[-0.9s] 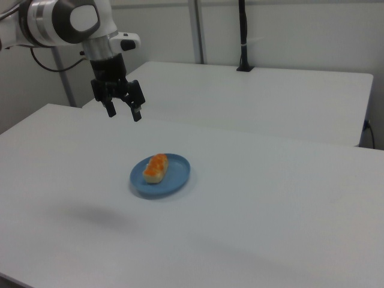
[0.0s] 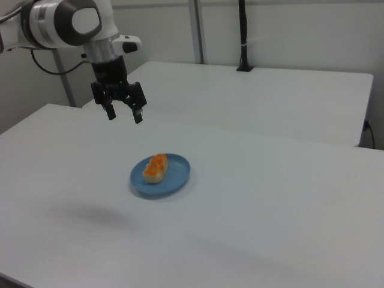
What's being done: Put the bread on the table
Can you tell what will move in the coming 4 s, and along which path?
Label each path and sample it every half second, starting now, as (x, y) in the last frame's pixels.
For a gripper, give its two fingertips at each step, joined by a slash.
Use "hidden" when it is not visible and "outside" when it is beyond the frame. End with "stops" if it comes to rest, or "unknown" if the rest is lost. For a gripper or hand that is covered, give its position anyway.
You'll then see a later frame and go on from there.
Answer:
bread roll with orange top: (156, 168) (156, 168) (156, 168) (156, 168) (157, 168) (138, 159) (117, 159) (99, 164) (95, 165)
gripper: (139, 122)/(114, 119) (149, 136)/(123, 134) (164, 159)/(140, 158) (164, 170)/(142, 168) (160, 174)/(151, 173) (147, 165)/(140, 164) (110, 160)/(104, 159) (98, 164)/(87, 161) (116, 146)/(98, 143)

